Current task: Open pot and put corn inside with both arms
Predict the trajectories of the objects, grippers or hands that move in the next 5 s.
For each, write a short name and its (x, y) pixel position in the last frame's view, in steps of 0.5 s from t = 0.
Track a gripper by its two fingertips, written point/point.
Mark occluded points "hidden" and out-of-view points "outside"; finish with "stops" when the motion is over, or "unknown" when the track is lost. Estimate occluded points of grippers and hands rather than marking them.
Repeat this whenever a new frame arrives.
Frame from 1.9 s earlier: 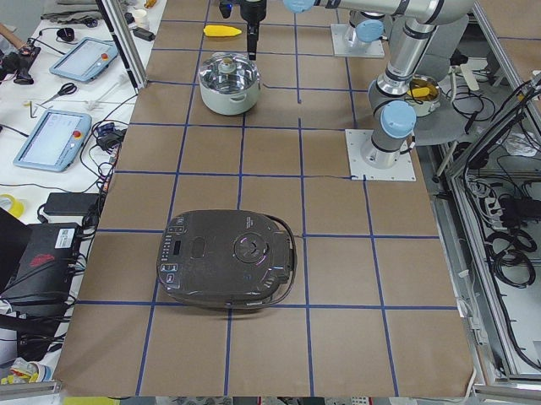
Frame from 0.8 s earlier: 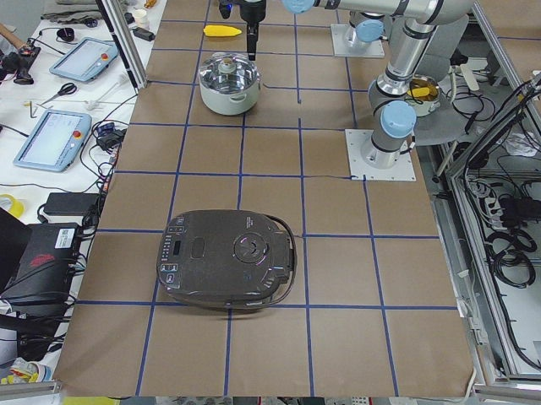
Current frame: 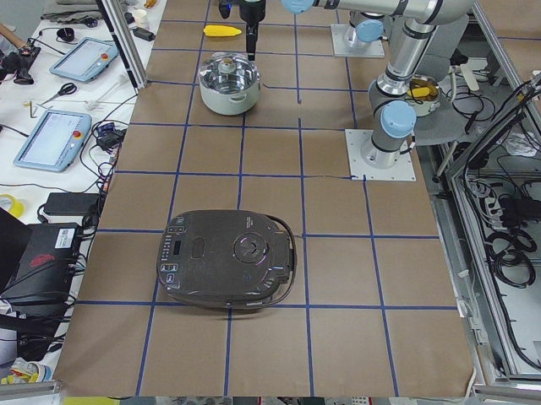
glass pot lid: (228, 72) (228, 72) (228, 72) (228, 72) (228, 72) (228, 72) (228, 72) (227, 72) (226, 71) (225, 97) (225, 138)
left gripper: (251, 60)/(251, 55) (238, 56)/(239, 51) (221, 65)/(221, 59) (219, 68)/(219, 62) (222, 70)/(222, 64) (223, 70)/(223, 64) (224, 70)/(224, 65) (224, 69)/(224, 65) (223, 68)/(223, 64) (221, 94)/(221, 90) (220, 136)/(220, 131)

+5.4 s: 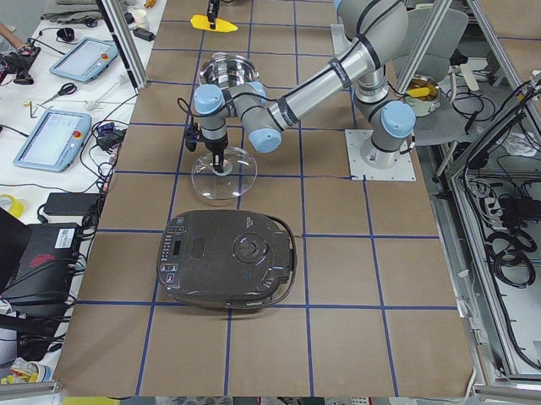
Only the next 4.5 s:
yellow corn cob: (213, 24) (218, 44) (224, 65) (226, 72) (227, 80) (227, 84) stops
left gripper: (219, 171)/(219, 166) (221, 172)/(221, 167) (223, 173)/(223, 168) (224, 173)/(224, 168) (224, 174)/(224, 167) (227, 151)/(227, 144) (234, 107)/(235, 101) (241, 65)/(242, 59) (244, 62)/(245, 56) (247, 59)/(247, 54)
right gripper: (212, 28)/(212, 22) (217, 48)/(217, 42) (223, 69)/(223, 63) (225, 77)/(225, 71) (224, 71)/(224, 65) outside outside outside outside outside

